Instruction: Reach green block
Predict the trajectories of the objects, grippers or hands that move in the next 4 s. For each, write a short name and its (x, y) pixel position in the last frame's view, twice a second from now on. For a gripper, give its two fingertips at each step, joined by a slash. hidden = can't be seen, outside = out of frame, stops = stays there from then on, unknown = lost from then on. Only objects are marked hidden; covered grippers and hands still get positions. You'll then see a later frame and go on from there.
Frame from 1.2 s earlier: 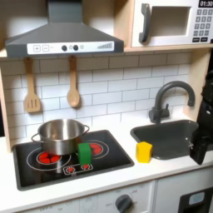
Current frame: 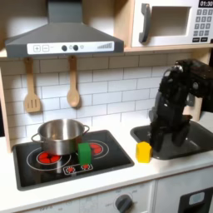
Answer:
gripper: (156, 148)/(173, 143) (132, 142)/(149, 137) (113, 137)/(130, 133) (94, 136)/(112, 132) (81, 137)/(99, 133) (75, 141)/(92, 137) (73, 148)/(91, 144) (73, 151)/(90, 148) (77, 154)/(94, 151)

